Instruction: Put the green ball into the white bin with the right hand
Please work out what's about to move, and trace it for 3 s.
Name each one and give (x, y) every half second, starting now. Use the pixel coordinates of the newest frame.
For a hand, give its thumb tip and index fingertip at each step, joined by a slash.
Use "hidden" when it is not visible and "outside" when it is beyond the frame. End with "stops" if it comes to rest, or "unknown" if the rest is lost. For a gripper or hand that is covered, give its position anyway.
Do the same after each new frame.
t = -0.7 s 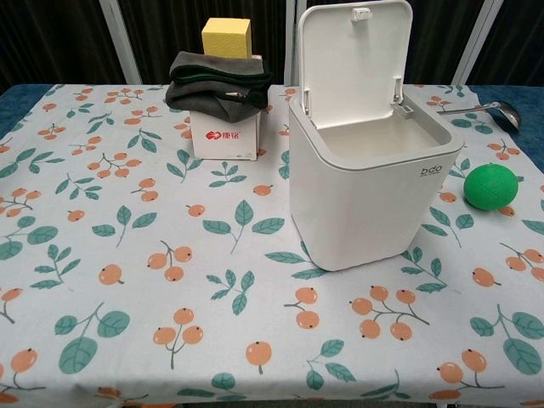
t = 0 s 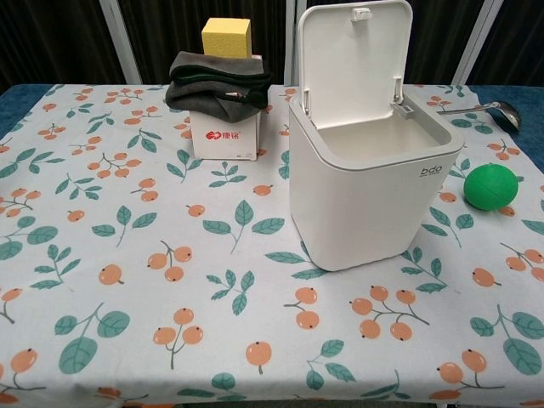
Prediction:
green ball: (490, 187) (490, 187) (494, 191) (520, 143) (516, 73) (430, 96) (364, 174)
black-fingered robot hand: outside (536, 202)/(491, 126) (508, 214)/(470, 162) outside outside (464, 106)/(435, 14) (452, 127)/(405, 30)

